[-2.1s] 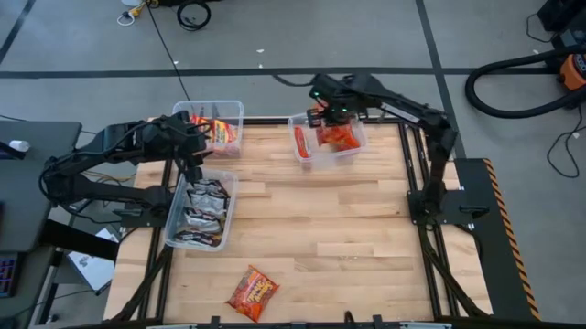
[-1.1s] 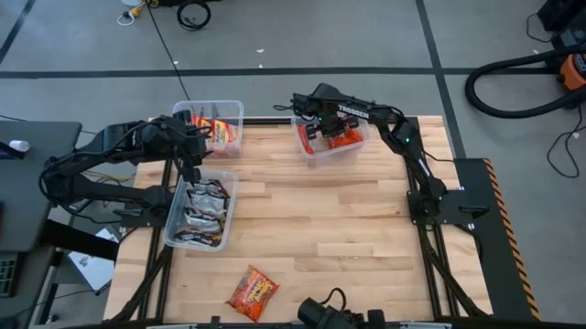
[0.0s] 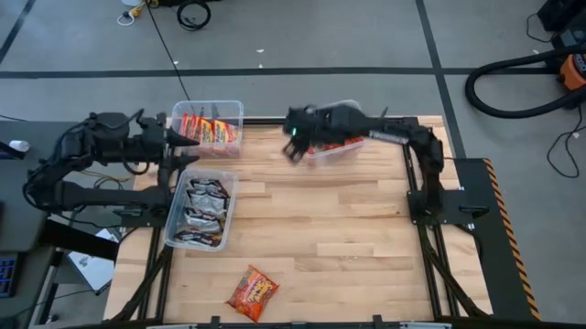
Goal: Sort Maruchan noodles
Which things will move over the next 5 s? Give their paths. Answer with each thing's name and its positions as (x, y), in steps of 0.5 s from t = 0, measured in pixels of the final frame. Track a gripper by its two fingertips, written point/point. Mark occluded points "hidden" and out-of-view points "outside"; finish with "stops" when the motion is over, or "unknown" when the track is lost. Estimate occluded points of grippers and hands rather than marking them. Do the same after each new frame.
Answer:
orange Maruchan noodle packet: (253, 292) (253, 292) (257, 290) (267, 284) (292, 256) (299, 249) (301, 249) (295, 195) (307, 140) (326, 119) (314, 139)
robot's left gripper: (201, 145)/(202, 159) (201, 137)/(202, 149) (201, 160)/(199, 172) (201, 159)/(200, 171) (201, 160)/(199, 172) (201, 161)/(199, 173) (201, 159)/(200, 171) (201, 156)/(200, 168) (206, 140)/(208, 153) (230, 135)/(232, 148) (221, 124)/(225, 136)
robot's right gripper: (298, 139)/(306, 132) (262, 258)/(262, 246) (274, 307)/(268, 295) (277, 278)/(272, 268) (288, 238)/(288, 227) (296, 242)/(299, 230) (305, 250)/(307, 239) (300, 236)/(300, 235) (325, 120)/(326, 119) (337, 118)/(338, 118) (331, 134)/(332, 134)

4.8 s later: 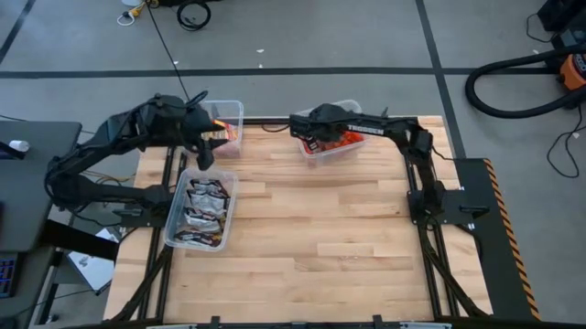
orange Maruchan noodle packet: (317, 139) (311, 140) (304, 141) stops
orange Maruchan noodle packet: (331, 136) (323, 138) (316, 140) stops
clear plastic bin of orange packets: (331, 133) (325, 136) (318, 139) stops
robot's left gripper: (226, 130)/(230, 142) (218, 120)/(222, 132) (214, 122)/(218, 134) (207, 123)/(211, 135) (185, 102)/(194, 111) (242, 128)/(245, 139) (252, 158)/(254, 169) (239, 179)/(238, 191) (230, 193)/(226, 205) stops
robot's right gripper: (335, 130)/(336, 130) (322, 139)/(324, 137) (308, 141)/(313, 139) (305, 131)/(313, 121) (275, 121)/(275, 116) (315, 134)/(315, 133) (344, 162)/(344, 160) (364, 171)/(363, 169) (370, 176)/(369, 174) stops

